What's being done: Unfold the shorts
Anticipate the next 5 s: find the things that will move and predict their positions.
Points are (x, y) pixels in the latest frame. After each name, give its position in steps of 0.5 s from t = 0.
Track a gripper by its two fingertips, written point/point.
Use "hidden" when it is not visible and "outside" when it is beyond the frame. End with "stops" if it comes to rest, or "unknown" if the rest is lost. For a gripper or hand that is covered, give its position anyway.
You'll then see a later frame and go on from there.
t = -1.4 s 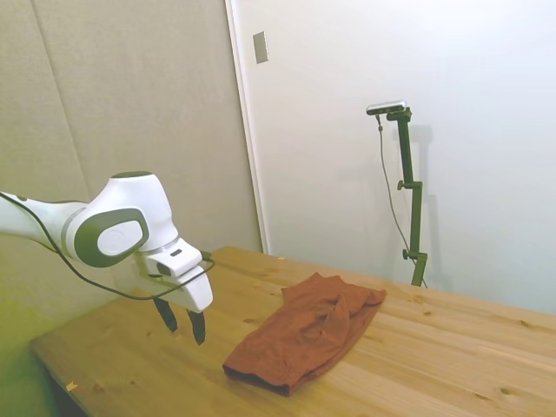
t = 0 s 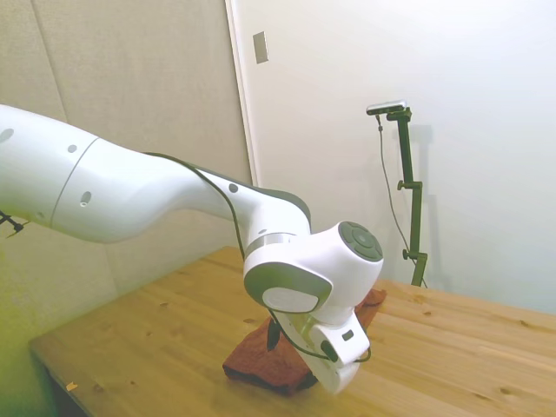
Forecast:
rust-orange shorts: (305, 334) (305, 334) (305, 334) (304, 334) (301, 334) (296, 333) (290, 333) stops
gripper: (299, 386)/(274, 350) (290, 378)/(266, 342) (289, 373)/(272, 349) (282, 364)/(276, 355) (266, 336)/(266, 335) (233, 301)/(233, 301) (204, 317)/(199, 314) (189, 307)/(173, 297) (270, 288)/(243, 273) (342, 303)/(321, 286) (346, 313)/(331, 296)

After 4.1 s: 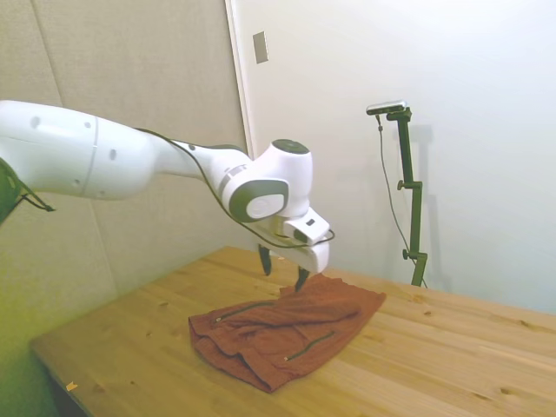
gripper: (296, 289)/(269, 273) (343, 306)/(325, 289) (347, 315)/(332, 298) (346, 318)/(335, 306) (344, 309)/(339, 304) (321, 270)/(321, 269) (294, 244)/(294, 244) (277, 256)/(277, 256) (280, 253)/(273, 250) (274, 247)/(257, 242) (265, 241)/(244, 236)

